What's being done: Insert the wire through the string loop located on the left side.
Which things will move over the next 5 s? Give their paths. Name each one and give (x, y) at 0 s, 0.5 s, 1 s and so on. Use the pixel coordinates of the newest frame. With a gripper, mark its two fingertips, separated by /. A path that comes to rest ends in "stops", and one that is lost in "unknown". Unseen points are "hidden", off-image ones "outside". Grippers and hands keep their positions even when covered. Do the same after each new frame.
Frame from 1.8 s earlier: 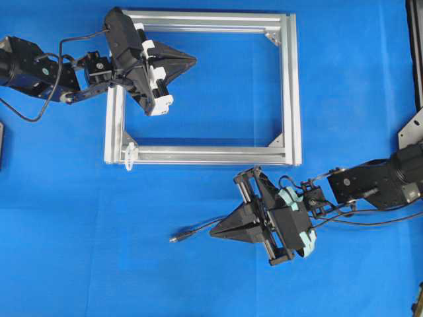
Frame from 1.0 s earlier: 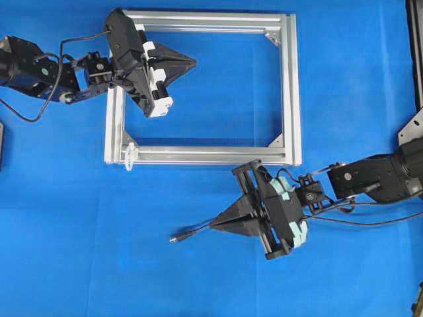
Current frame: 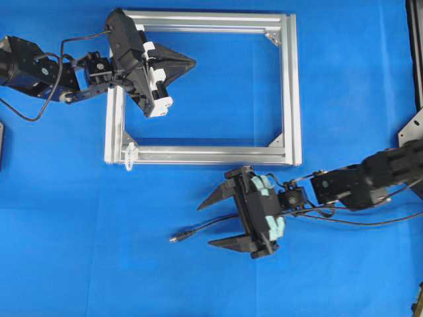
black wire with plug: (296, 215) (296, 215) (296, 216) (295, 216) (298, 212) (299, 211) (299, 211) (299, 211) (300, 192) (301, 173) (301, 169)
robot's right gripper: (211, 249)/(200, 210) (204, 245)/(196, 213) (200, 228)/(199, 227) (201, 228)/(201, 227) (205, 225)/(204, 224) (209, 224)/(209, 223) (209, 224)/(209, 223) (209, 223)/(209, 223) (210, 212)/(210, 211) (210, 163)/(210, 162) (210, 155)/(210, 155)

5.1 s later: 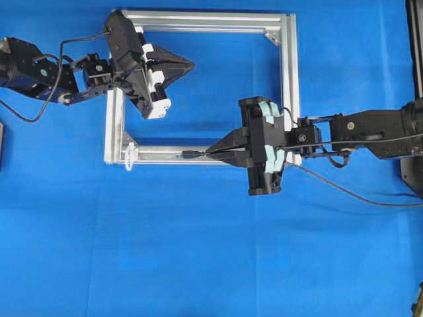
black wire with plug: (301, 168) (286, 172) (284, 173) (281, 174) (278, 175) (278, 175) (274, 176) (265, 181) (261, 181) stops
robot's left gripper: (194, 64)/(195, 67) (194, 64)/(194, 67) (194, 65)/(194, 67) (194, 64)/(194, 67) (194, 64)/(194, 67) (194, 64)/(194, 67) (194, 65)/(194, 67) (194, 64)/(195, 67) (193, 65)/(194, 68) (184, 66)/(184, 68) (147, 70)/(148, 72)
robot's right gripper: (209, 156)/(209, 155) (183, 156)/(183, 155) (169, 155)/(169, 154) (169, 155)/(169, 154) (169, 155)/(169, 154) (169, 154)/(169, 154) (162, 156)/(162, 155) (142, 157)/(142, 156) (135, 156)/(135, 155) stops

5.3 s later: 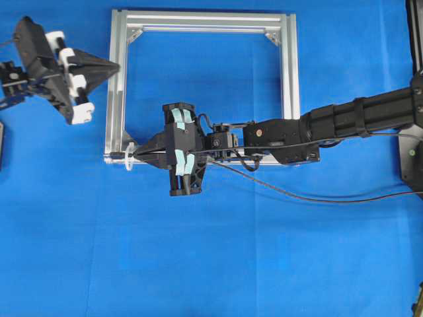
robot's left gripper: (118, 66)/(119, 68) (110, 77)/(111, 79) (105, 128)/(105, 131) (103, 138)/(102, 141) (103, 125)/(99, 172) (113, 133)/(110, 176) (121, 137)/(119, 178) (121, 144)/(119, 171) (120, 154)/(120, 160) stops
robot's right gripper: (134, 156)/(134, 156) (135, 157)/(135, 156) (135, 157)/(135, 156) (135, 156)/(135, 155) (135, 157)/(135, 156) (135, 156)/(135, 156) (135, 157)/(135, 156) (134, 157)/(134, 156) (135, 156)/(135, 155) (134, 163)/(134, 149) (134, 177)/(135, 133)

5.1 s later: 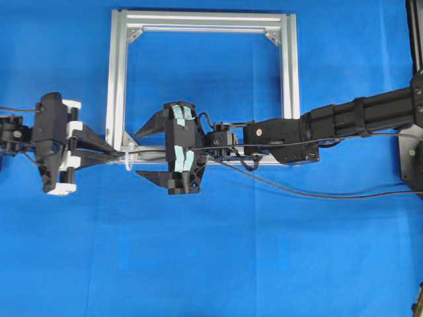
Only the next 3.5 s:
black wire with plug: (258, 179) (243, 191) (221, 196) (215, 195) (213, 193) (216, 191) (221, 190) (226, 188)
robot's left gripper: (114, 152)/(114, 159) (86, 148)/(85, 154) (47, 139)/(46, 146) (28, 128)/(27, 135) (29, 129)/(27, 136) (39, 112)/(30, 160) stops
robot's right gripper: (134, 177)/(135, 132) (133, 177)/(135, 132) (134, 177)/(135, 132) (134, 177)/(135, 132) (134, 176)/(135, 132) (134, 176)/(135, 132) (133, 176)/(135, 131) (127, 161)/(130, 112)

